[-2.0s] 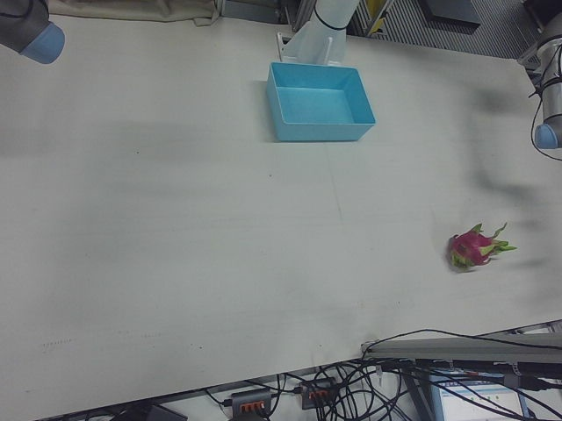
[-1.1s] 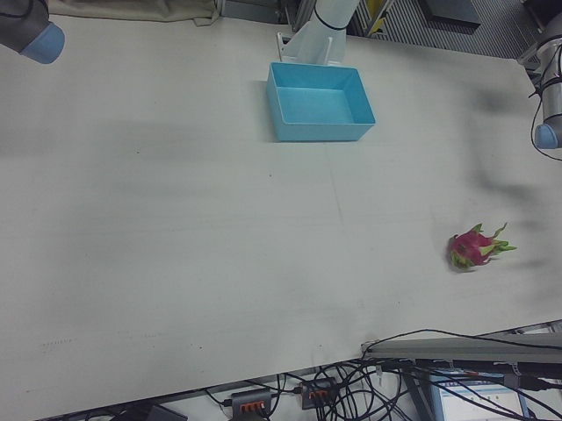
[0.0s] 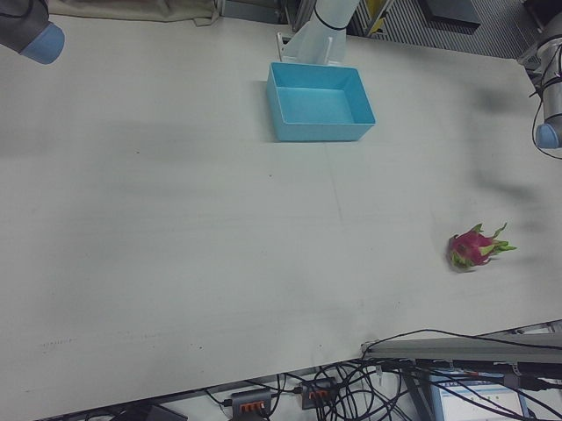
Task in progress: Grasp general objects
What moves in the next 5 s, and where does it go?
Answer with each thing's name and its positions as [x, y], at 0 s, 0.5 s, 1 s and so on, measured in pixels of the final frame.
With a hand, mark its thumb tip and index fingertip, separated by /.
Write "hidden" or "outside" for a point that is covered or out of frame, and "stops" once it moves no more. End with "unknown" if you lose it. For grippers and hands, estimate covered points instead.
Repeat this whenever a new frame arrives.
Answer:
white five-fingered robot hand: outside outside outside outside [466, 189]/[495, 248] [465, 200]/[492, 251] [462, 207]/[482, 252] [459, 211]/[470, 252] [458, 217]/[469, 258] [458, 224]/[470, 266] [457, 228]/[471, 271]

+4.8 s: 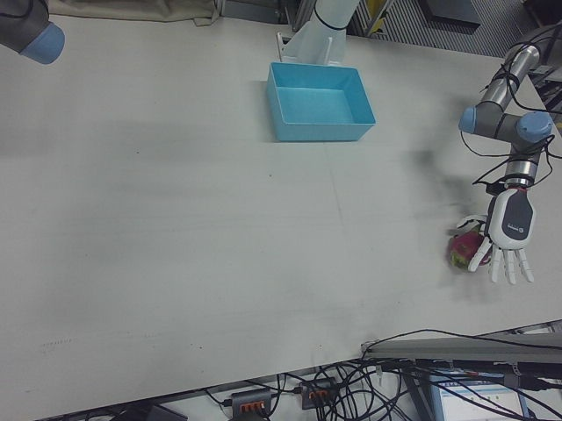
pink dragon fruit: [475, 248] [475, 248] [476, 248] [477, 246] [478, 243] [479, 241] [472, 223] [458, 199] [433, 168] [407, 137] [383, 113]
white five-fingered robot hand: [458, 227]/[471, 270] [457, 229]/[471, 272] [457, 230]/[468, 272] [457, 230]/[468, 269] [458, 229]/[469, 264] [458, 229]/[470, 260] [451, 210]/[461, 242] [441, 185]/[445, 217] [424, 152]/[413, 181] [407, 119]/[381, 145] [386, 96]/[360, 121]

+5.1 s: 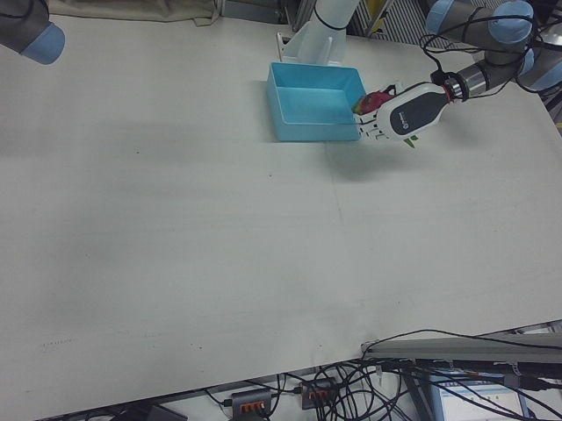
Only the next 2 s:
pink dragon fruit: [380, 111] [371, 87] [354, 87] [335, 93] [321, 98]
white five-fingered robot hand: [383, 94]/[357, 118] [374, 68]/[346, 92] [376, 51]/[337, 87] [380, 36]/[329, 87] [384, 24]/[322, 88]

